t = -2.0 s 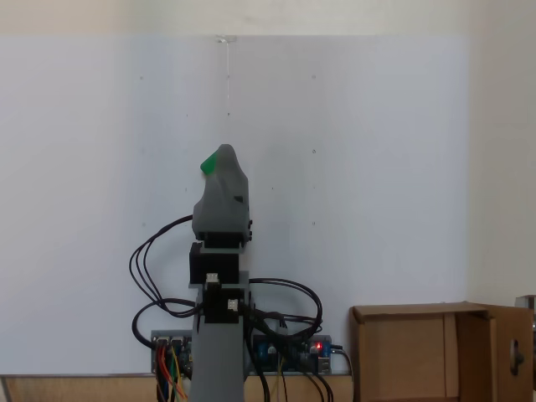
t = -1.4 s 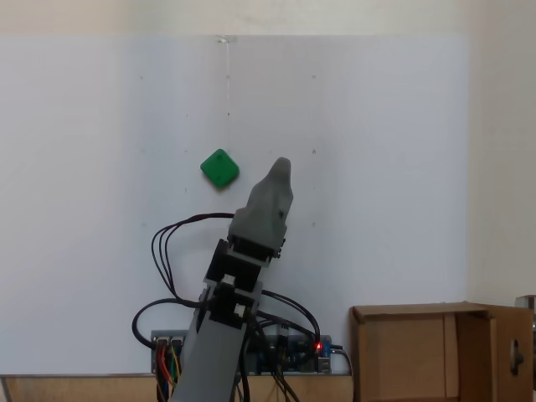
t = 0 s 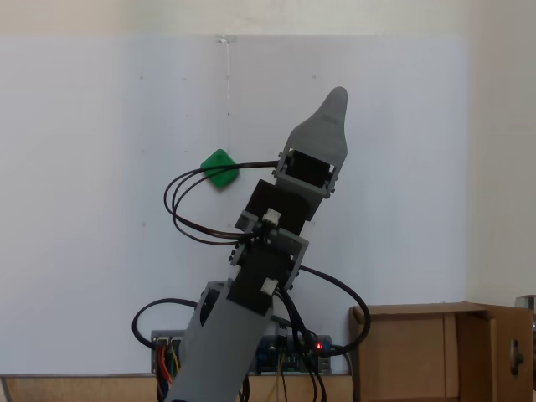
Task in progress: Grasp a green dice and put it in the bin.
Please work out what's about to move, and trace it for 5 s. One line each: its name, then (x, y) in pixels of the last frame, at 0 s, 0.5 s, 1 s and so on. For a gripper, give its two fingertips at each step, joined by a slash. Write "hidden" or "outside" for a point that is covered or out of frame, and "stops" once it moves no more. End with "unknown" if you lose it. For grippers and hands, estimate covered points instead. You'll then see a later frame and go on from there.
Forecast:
gripper: (346, 84)/(328, 117) (365, 103)/(345, 138) (341, 121)/(324, 161) (315, 153)/(296, 201) (301, 157)/(282, 205) (263, 144)/(252, 195) (248, 145)/(245, 197) (224, 145)/(234, 196) (220, 159)/(235, 207) (221, 154)/(236, 201) (217, 141)/(233, 187)

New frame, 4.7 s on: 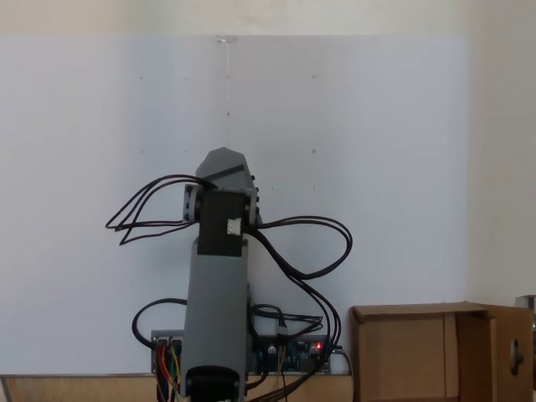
gripper: (217, 153)/(233, 199) (212, 136)/(230, 181) (200, 139)/(224, 182) (201, 148)/(225, 188) (202, 145)/(225, 184) (202, 142)/(225, 182) (203, 143)/(226, 181) (202, 145)/(224, 181) (204, 144)/(224, 177) (207, 153)/(225, 182) (209, 145)/(225, 173)

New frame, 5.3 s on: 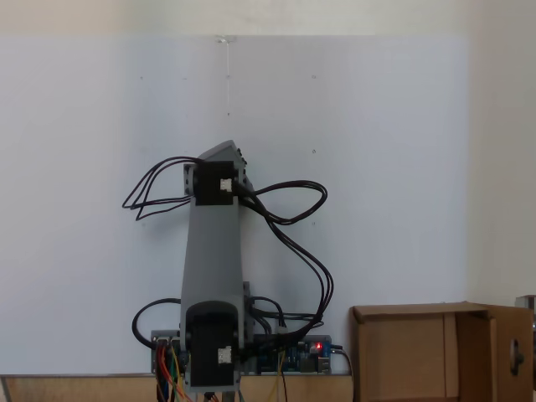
green dice: hidden hidden hidden (404, 242) (417, 314) (426, 368) (432, 359) (447, 342) hidden (406, 357) (406, 357)
gripper: (217, 153)/(227, 172) (224, 123)/(229, 145) (269, 117)/(267, 143) (370, 160)/(354, 182) (459, 322)/(429, 325) (464, 379)/(437, 377) (478, 366)/(451, 365) (477, 360)/(433, 360) outside/(487, 321) (398, 71)/(362, 114) (342, 44)/(320, 86)

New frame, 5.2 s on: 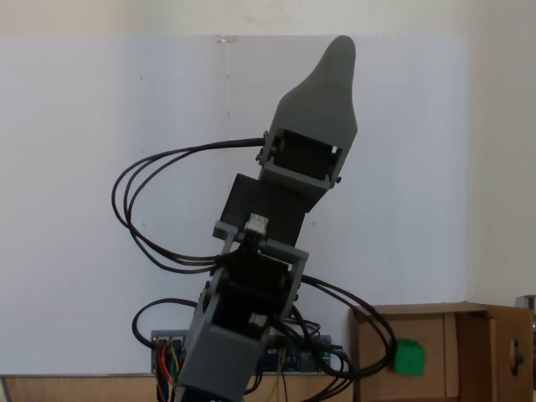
gripper: (349, 34)/(326, 71) (345, 25)/(326, 60) (284, 52)/(278, 72) (259, 100)/(258, 99) (261, 99)/(259, 105) (259, 109)/(259, 111) (256, 131)/(255, 135) (252, 152)/(254, 144) (245, 189)/(250, 161) (241, 195)/(246, 164) (221, 193)/(224, 163)

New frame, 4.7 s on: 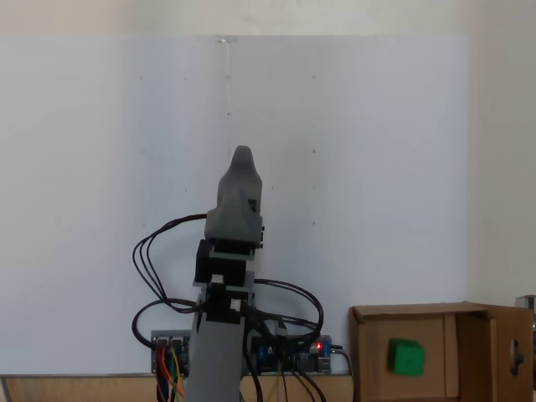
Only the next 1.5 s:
gripper: (235, 194)/(240, 164) (207, 193)/(210, 163) stops

